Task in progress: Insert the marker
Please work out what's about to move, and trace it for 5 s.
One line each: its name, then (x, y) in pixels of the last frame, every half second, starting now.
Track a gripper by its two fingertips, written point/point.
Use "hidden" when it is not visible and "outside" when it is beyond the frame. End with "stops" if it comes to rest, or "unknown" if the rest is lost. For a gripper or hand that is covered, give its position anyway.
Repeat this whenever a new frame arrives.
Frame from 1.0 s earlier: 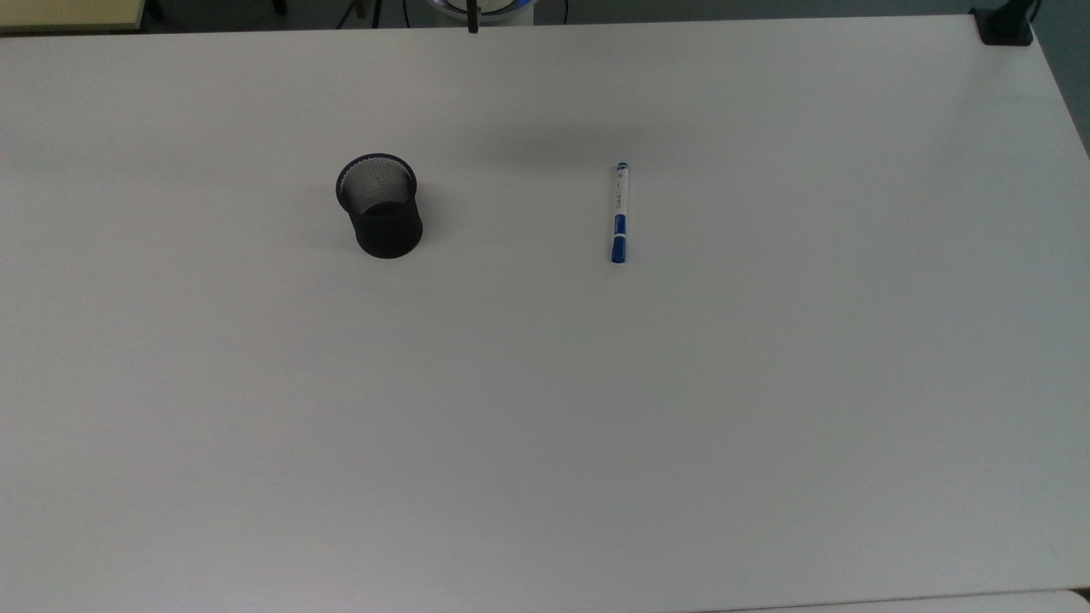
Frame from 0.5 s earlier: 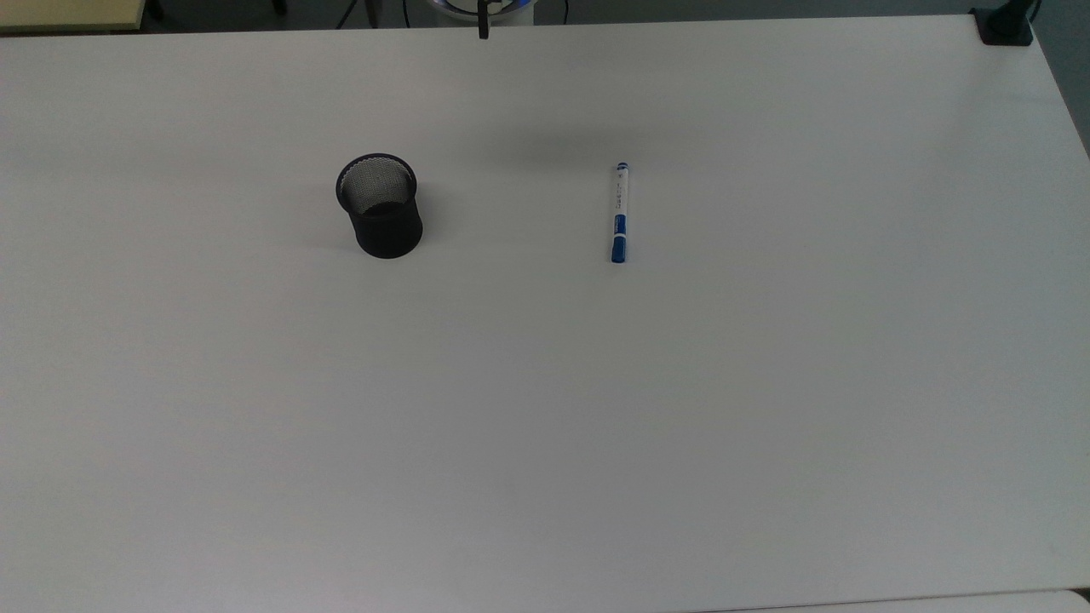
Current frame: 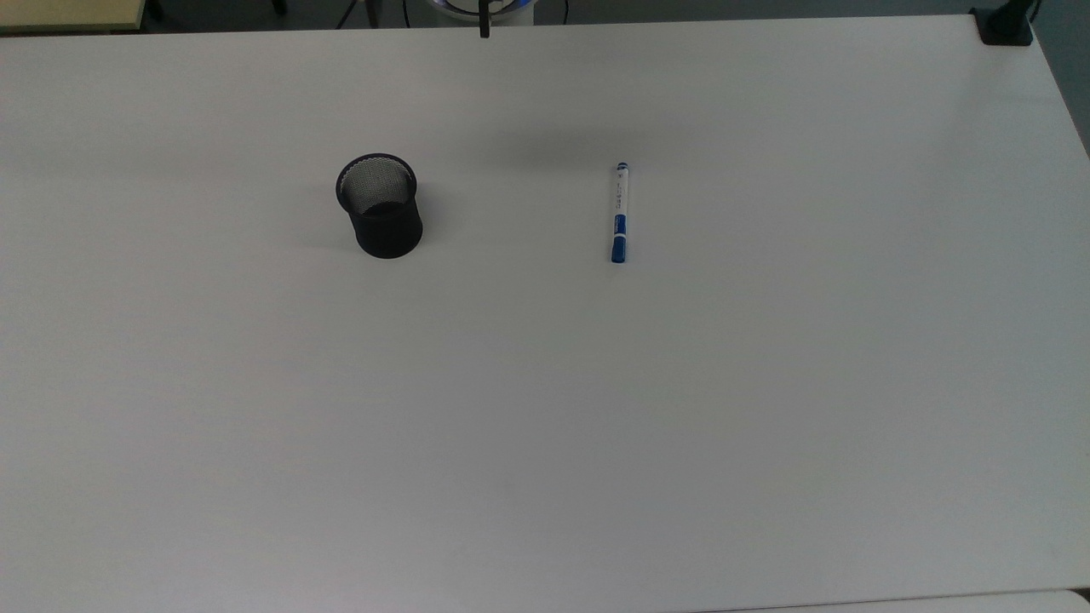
blue and white marker: (620, 213) (620, 213) (620, 213) (620, 213) (620, 213) (620, 213) (620, 213) (620, 209) (567, 180) (448, 178) (373, 198)
black two-finger gripper: (485, 36)/(487, 3) (423, 56)/(515, 38) (509, 109)/(594, 100) (570, 189)/(637, 189) (596, 237)/(653, 241) (598, 249)/(643, 253) (608, 257)/(630, 260) (607, 256)/(626, 258) (549, 225)/(571, 228) (420, 211)/(443, 213) (336, 226)/(360, 229)

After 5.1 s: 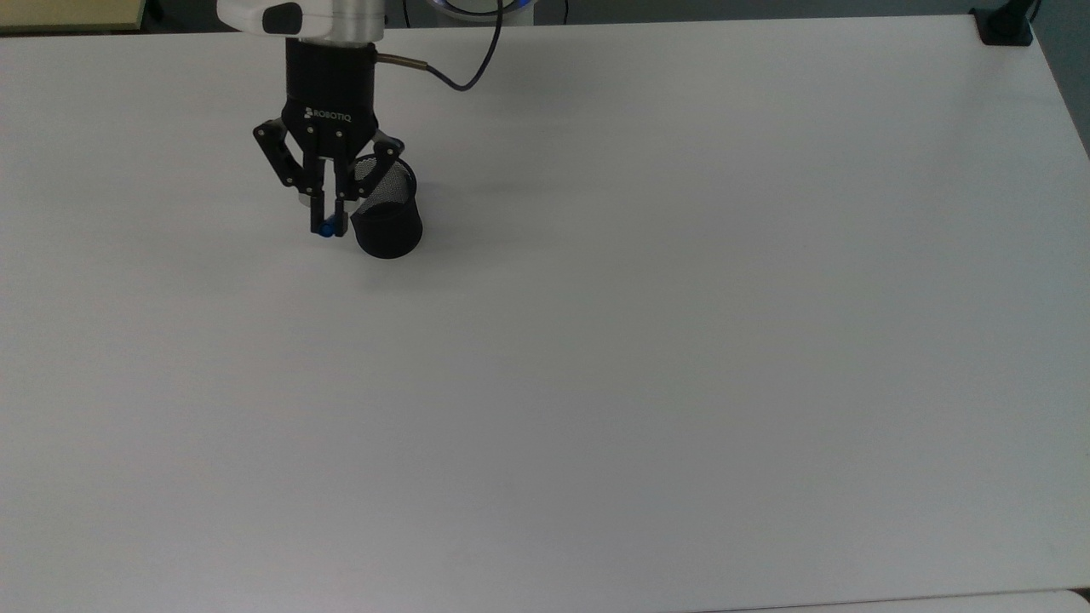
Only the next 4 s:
blue and white marker: (356, 204) (326, 185) (348, 183) (371, 187) (381, 199) stops
black two-finger gripper: (317, 232)/(341, 235) (282, 210)/(307, 214) (306, 207)/(331, 212) (330, 211)/(355, 215) (324, 210)/(361, 217) (292, 154)/(358, 169) outside outside (303, 27)/(405, 46)

